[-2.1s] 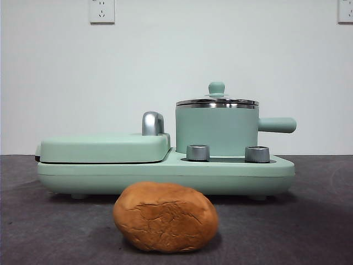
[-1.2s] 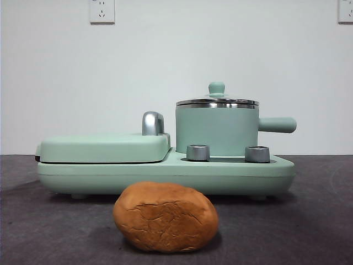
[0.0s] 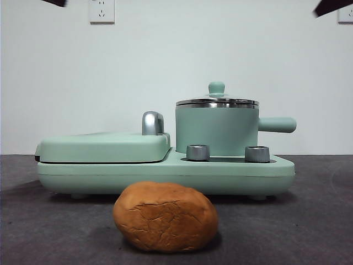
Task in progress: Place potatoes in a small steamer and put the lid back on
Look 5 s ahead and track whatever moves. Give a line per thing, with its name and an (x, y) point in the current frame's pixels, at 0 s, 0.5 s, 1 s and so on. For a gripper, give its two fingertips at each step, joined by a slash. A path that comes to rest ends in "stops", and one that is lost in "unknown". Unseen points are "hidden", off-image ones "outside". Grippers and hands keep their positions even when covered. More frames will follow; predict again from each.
glass lid with green knob: (217, 98) (217, 98) (217, 98) (217, 98) (217, 98) (217, 98) (217, 98) (217, 97) (205, 53) hidden (74, 1)
left gripper: (65, 4)/(66, 0) (110, 10)/(114, 6) (137, 10)/(147, 4) (171, 32)/(188, 23) (202, 64)/(219, 60) (209, 87)/(229, 84) (214, 92)/(229, 90) (220, 92)/(227, 90) (207, 44)/(216, 41) outside outside
right gripper: (314, 13)/(317, 15) (272, 26)/(279, 29) (260, 20)/(275, 23) (265, 14)/(282, 19) outside outside outside outside (292, 0)/(308, 1) outside (261, 0)/(278, 14)

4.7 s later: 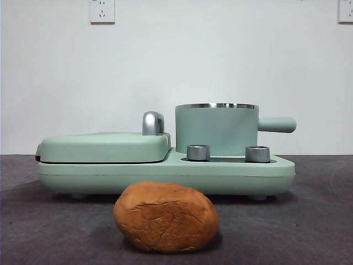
glass lid with green knob: hidden (74, 1) (56, 4) (53, 4) stops
brown potato: (165, 217) (165, 217) (165, 217) (165, 217) (166, 217) (191, 127) (231, 38) (228, 40) hidden hidden hidden
right gripper: outside (260, 1)/(277, 16) (202, 73)/(219, 77) (154, 160)/(179, 145) (147, 231)/(173, 203) (174, 135)/(203, 119) (214, 38)/(240, 35) (214, 39)/(237, 38) (209, 79)/(229, 78) (204, 116)/(224, 115) (207, 74)/(232, 77)

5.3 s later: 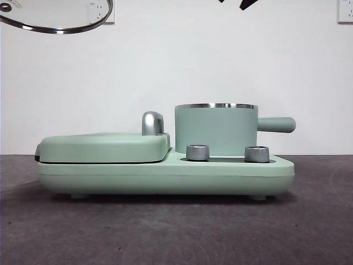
glass lid with green knob: (52, 6) (62, 10) (114, 21) (168, 45) (204, 61) (215, 82) (215, 94) stops
left gripper: outside outside (126, 4)/(140, 2) (170, 32)/(181, 29) (206, 52)/(215, 49) (218, 75)/(226, 73) (218, 88)/(226, 87) (218, 91)/(227, 89) stops
right gripper: (221, 2)/(242, 9) (252, 3)/(275, 8) (286, 39)/(314, 44) (311, 46)/(339, 51) (324, 50)/(352, 54) (326, 53)/(352, 57) (329, 57)/(352, 61) (332, 58)/(352, 62) (338, 63)/(352, 68) (343, 68)/(352, 72) (345, 68)/(352, 72)

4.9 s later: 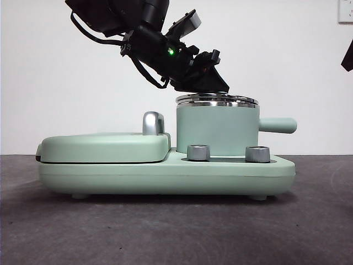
glass lid with green knob: (217, 95) (216, 95) (216, 88) (216, 89) (214, 94) (213, 94) (214, 94) (215, 94) (215, 97) stops
left gripper: (220, 91)/(228, 89) (219, 90)/(227, 89) (219, 81)/(227, 79) (219, 81)/(227, 79) (216, 87)/(224, 85) (216, 88)/(224, 86) (217, 88)/(225, 86) (217, 87)/(225, 85) (218, 91)/(226, 89) (218, 93)/(227, 90) (192, 76)/(218, 67)

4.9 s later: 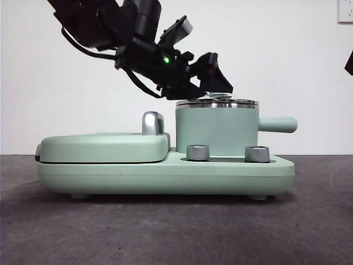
left gripper: (206, 94)/(232, 91) (158, 30)/(182, 11) outside outside outside outside outside outside outside outside outside
right gripper: (348, 72)/(352, 76) (345, 71)/(352, 76) (338, 70)/(352, 74) (336, 69)/(352, 73) (339, 67)/(352, 71) (344, 65)/(350, 67) (343, 65)/(350, 67) (343, 65)/(349, 67) (342, 64)/(349, 66) outside outside

